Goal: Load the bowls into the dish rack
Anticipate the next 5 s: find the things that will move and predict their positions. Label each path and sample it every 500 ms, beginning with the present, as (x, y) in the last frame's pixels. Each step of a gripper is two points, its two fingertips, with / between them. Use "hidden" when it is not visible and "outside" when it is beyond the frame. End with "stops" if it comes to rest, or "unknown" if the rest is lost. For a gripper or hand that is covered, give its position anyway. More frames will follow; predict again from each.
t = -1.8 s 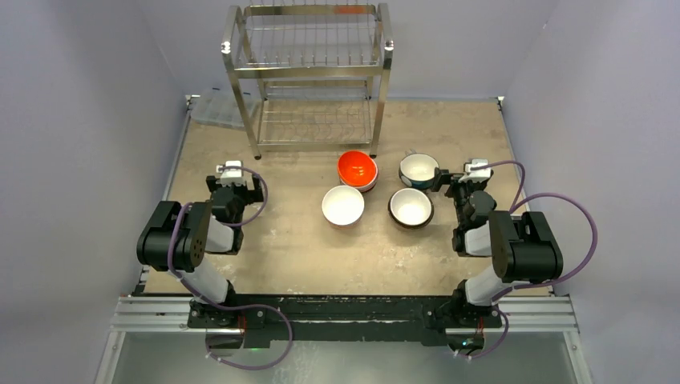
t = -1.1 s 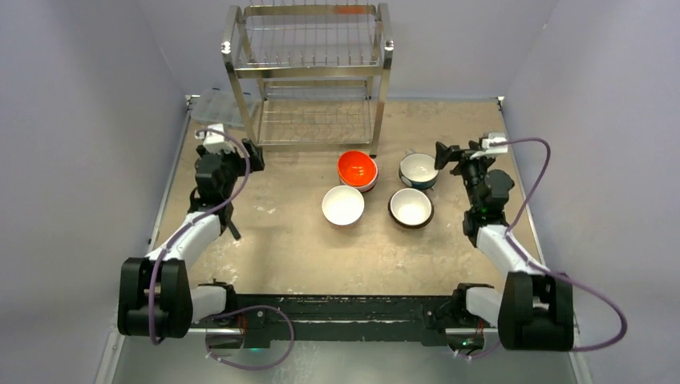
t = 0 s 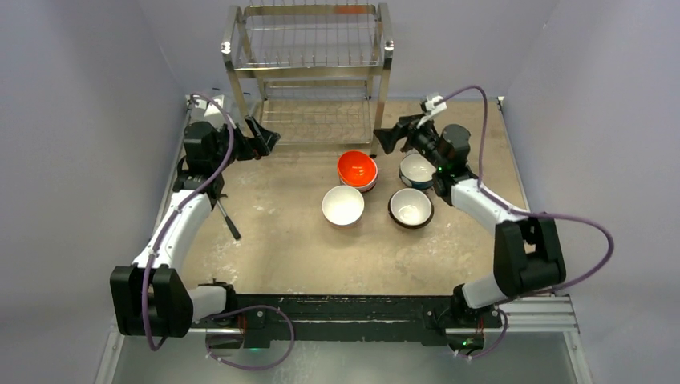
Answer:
steel two-tier dish rack: (309, 78) (310, 77) (313, 78) (323, 83) (335, 88) (338, 89) (337, 90) (324, 95) (321, 101) stops
orange bowl: (357, 169) (357, 169) (357, 169) (357, 171) (358, 174) (358, 176) (358, 177) (358, 182) stops
plain white bowl: (342, 206) (342, 206) (342, 206) (341, 207) (340, 210) (339, 212) (338, 213) (336, 218) stops
patterned bowl with white interior: (359, 174) (359, 174) (359, 174) (360, 176) (360, 180) (360, 181) (359, 182) (359, 187) stops
robot's left gripper: (253, 138)/(278, 135) (260, 138)/(284, 137) (260, 139)/(284, 138) (237, 141)/(263, 135) (234, 138)/(261, 132) (255, 123)/(281, 123) (264, 99)/(273, 100) (256, 115)/(262, 116) (256, 136)/(262, 136) (254, 150)/(269, 151) (233, 166)/(264, 163)
robot's right gripper: (376, 129)/(399, 118) (364, 108)/(377, 102) (371, 106)/(376, 104) (378, 121)/(382, 118) (387, 129)/(391, 126) (387, 132)/(391, 130) (385, 137)/(390, 134) (383, 132)/(388, 130) (386, 135)/(391, 132) (388, 141)/(399, 137) (387, 163)/(412, 159)

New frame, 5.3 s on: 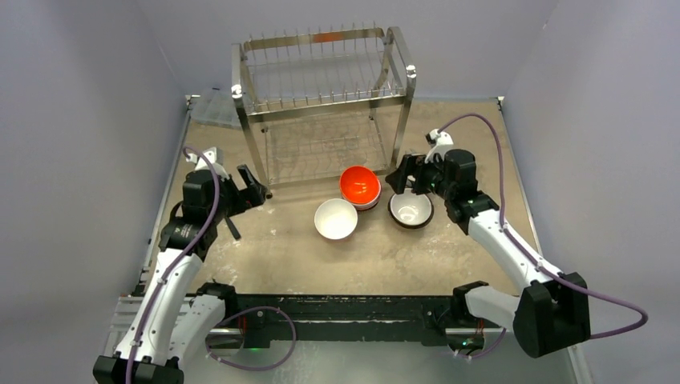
orange bowl: (359, 185) (359, 185) (359, 185) (358, 186) (356, 190) (353, 194) (360, 207) (369, 221) (368, 213) (363, 204) (360, 202)
plain white bowl: (336, 219) (336, 219) (336, 219) (334, 221) (328, 229) (322, 237) (316, 243) stops
patterned bowl with white interior: (361, 191) (361, 191) (361, 191) (360, 192) (358, 196) (355, 200) (358, 207) (362, 215) (360, 209) (358, 203) (358, 203)
robot's left gripper: (236, 198)/(265, 188) (270, 233)/(292, 221) (299, 235)/(320, 228) (310, 231)/(331, 225) (321, 228)/(328, 226) (311, 238)/(315, 237) (301, 248)/(305, 247) (297, 244)/(312, 242) (293, 233)/(314, 231) (299, 219)/(325, 218) (326, 205)/(351, 204)
robot's right gripper: (387, 177)/(411, 174) (375, 191)/(399, 189) (367, 190)/(388, 188) (361, 190)/(378, 188) (361, 191)/(372, 189) (361, 196)/(370, 193) (370, 211)/(380, 209) (373, 219)/(385, 217) (369, 208)/(380, 206) (365, 196)/(375, 193) (363, 192)/(372, 190)

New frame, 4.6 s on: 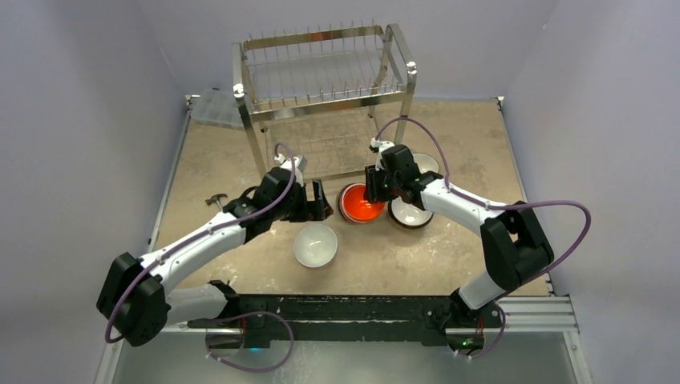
orange bowl: (362, 203) (359, 202) (357, 201) (360, 201) (366, 200) (367, 195) (367, 194) (365, 195) (359, 190) (359, 186) (358, 194)
robot's left gripper: (306, 212)/(332, 211) (329, 206)/(353, 206) (335, 206)/(344, 205) (345, 212)/(353, 210) (349, 208)/(365, 206) (335, 207)/(355, 206) (335, 202)/(354, 201) (348, 198)/(352, 197) (343, 190)/(344, 190) (340, 187)/(342, 187) (324, 193)/(347, 193)
robot's right gripper: (365, 195)/(375, 193) (361, 191)/(370, 189) (355, 188)/(363, 185) (357, 189)/(366, 186) (353, 187)/(370, 182) (360, 182)/(384, 175) (361, 190)/(385, 184) (366, 186)/(392, 180) (364, 192)/(390, 188) (370, 188)/(373, 188) (368, 192)/(368, 192)

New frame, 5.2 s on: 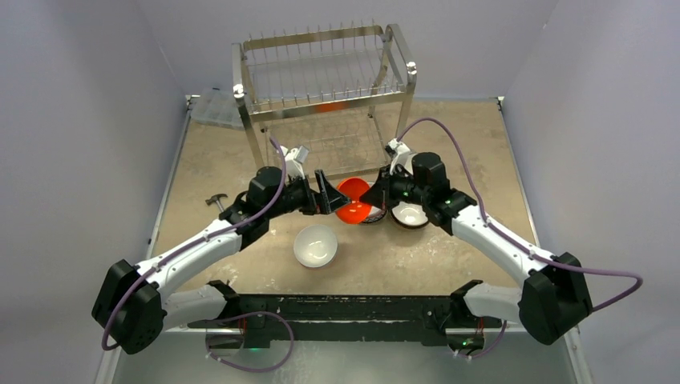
orange bowl: (354, 200) (349, 199) (345, 198) (339, 199) (340, 197) (341, 195) (341, 194) (339, 185) (324, 174) (295, 153) (296, 136)
robot's left gripper: (330, 199)/(350, 199) (334, 197)/(346, 198) (325, 196)/(336, 196) (321, 204)/(322, 204) (327, 199)/(328, 198) (331, 196)/(332, 196) (311, 191)/(329, 186) (276, 188)/(293, 178) (231, 178)/(261, 170) (205, 190)/(240, 183) (197, 196)/(233, 188)
robot's right gripper: (361, 197)/(361, 197) (356, 196)/(357, 196) (355, 195)/(357, 194) (347, 195)/(360, 189) (346, 202)/(361, 197) (343, 199)/(351, 197) (344, 197)/(353, 194) (341, 190)/(353, 188) (320, 179)/(333, 178) (294, 157)/(307, 156) (288, 139)/(303, 138)

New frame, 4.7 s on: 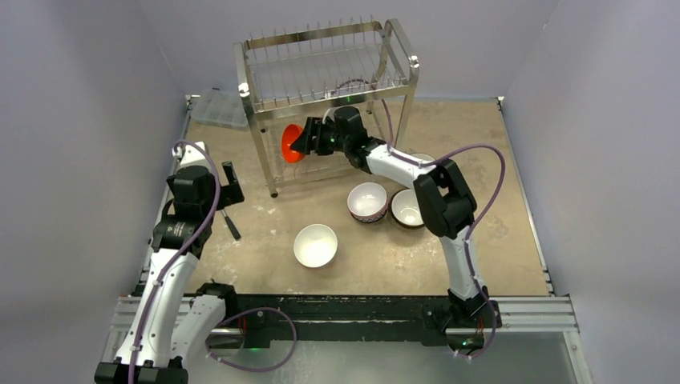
orange bowl: (294, 143) (297, 129) (296, 120) hidden hidden hidden (276, 135) (286, 147) (303, 168) (302, 182) (301, 196)
robot's left gripper: (199, 193)/(235, 185) (196, 196)/(232, 188) (196, 195)/(232, 188) (197, 196)/(233, 188) (197, 196)/(233, 188) (198, 196)/(234, 189) (198, 196)/(234, 189) (202, 194)/(238, 189) (222, 191)/(253, 187) (269, 196)/(286, 194) (289, 201)/(295, 200)
robot's right gripper: (292, 147)/(306, 146) (291, 133)/(307, 133) (286, 128)/(304, 126) (282, 131)/(300, 127) (282, 132)/(300, 127) (283, 136)/(299, 131) (291, 133)/(294, 133) (299, 146)/(302, 145) (315, 172)/(318, 172) (314, 191)/(316, 191) (309, 205)/(311, 204)

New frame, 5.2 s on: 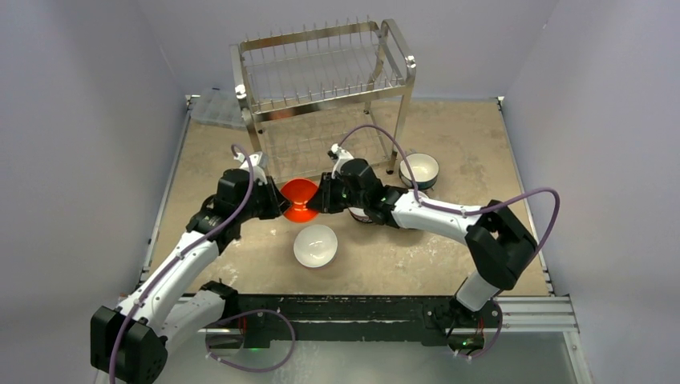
orange bowl: (300, 199) (309, 204) (314, 210) (313, 213) (312, 215) (313, 207) (306, 189) (306, 170) (298, 154) (298, 147) (293, 154)
robot's left gripper: (288, 202)/(291, 202) (301, 204)/(302, 204) (312, 208)/(313, 208) (309, 211)/(310, 211) (299, 207)/(315, 211) (279, 205)/(301, 204) (234, 194)/(267, 186) (217, 199)/(246, 185) (225, 195)/(253, 185) stops
robot's right gripper: (308, 205)/(312, 204) (319, 223)/(337, 216) (315, 219)/(327, 211) (313, 216)/(321, 211) (313, 216)/(322, 212) (315, 208)/(328, 204) (301, 185)/(316, 181) (304, 169)/(318, 168) (292, 155)/(307, 154) (291, 149)/(307, 146) (282, 159)/(300, 153)

